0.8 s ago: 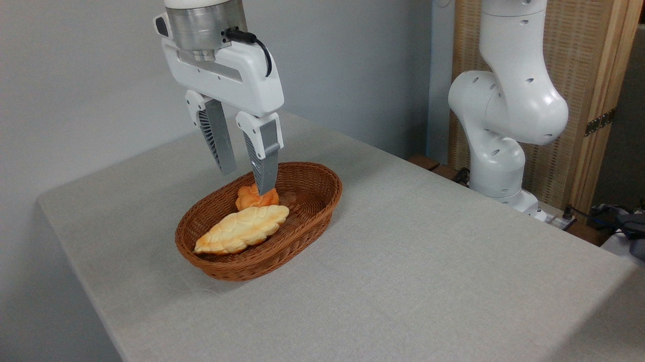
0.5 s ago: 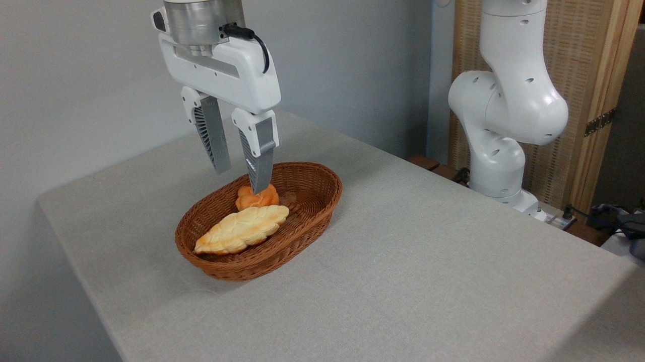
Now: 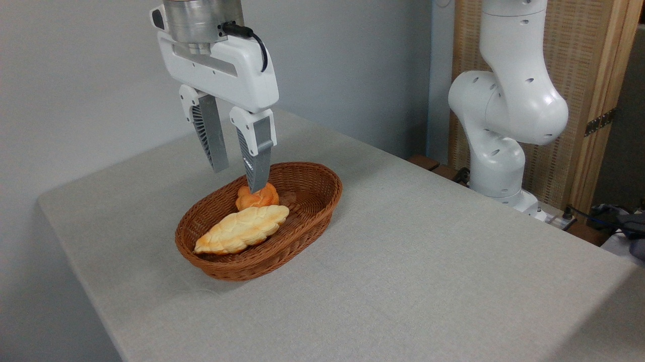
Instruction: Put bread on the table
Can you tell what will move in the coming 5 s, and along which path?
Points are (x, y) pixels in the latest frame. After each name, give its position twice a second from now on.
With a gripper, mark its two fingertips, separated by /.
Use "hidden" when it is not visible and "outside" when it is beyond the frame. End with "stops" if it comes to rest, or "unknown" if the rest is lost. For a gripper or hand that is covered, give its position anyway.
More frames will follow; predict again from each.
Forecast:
long pale leaf-shaped bread: (242, 229) (242, 229) (242, 229) (242, 229) (243, 231) (243, 232) (243, 232) (243, 232) (252, 211) (257, 218) (286, 264)
robot gripper: (220, 170)/(257, 190) (204, 162)/(235, 188) (225, 184)/(247, 211) (231, 199)/(249, 226) (239, 217)/(256, 244) (241, 220)/(257, 246) (243, 222)/(255, 242) (245, 224)/(252, 237) (253, 203)/(260, 214) (259, 208)/(267, 219) (264, 216)/(282, 236)

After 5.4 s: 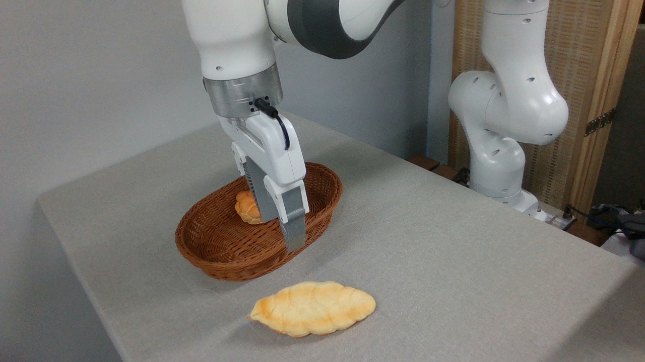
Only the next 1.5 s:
robot gripper: (267, 220)/(295, 249) (243, 201)/(277, 229) (224, 182)/(263, 205) (227, 177)/(264, 197)

